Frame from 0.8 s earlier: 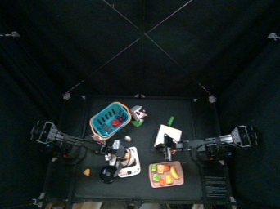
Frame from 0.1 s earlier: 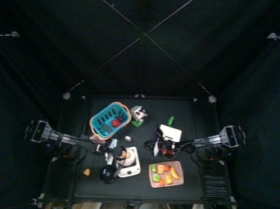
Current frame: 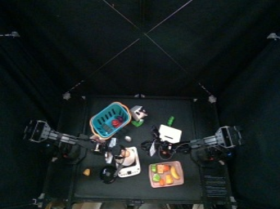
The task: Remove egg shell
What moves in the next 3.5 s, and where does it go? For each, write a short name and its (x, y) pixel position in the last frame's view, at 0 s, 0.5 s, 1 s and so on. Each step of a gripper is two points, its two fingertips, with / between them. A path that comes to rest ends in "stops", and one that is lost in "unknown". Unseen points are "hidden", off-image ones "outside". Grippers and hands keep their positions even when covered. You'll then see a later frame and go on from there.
robot's right gripper: (139, 148)/(140, 146) (130, 153)/(133, 148) (127, 154)/(131, 149) stops

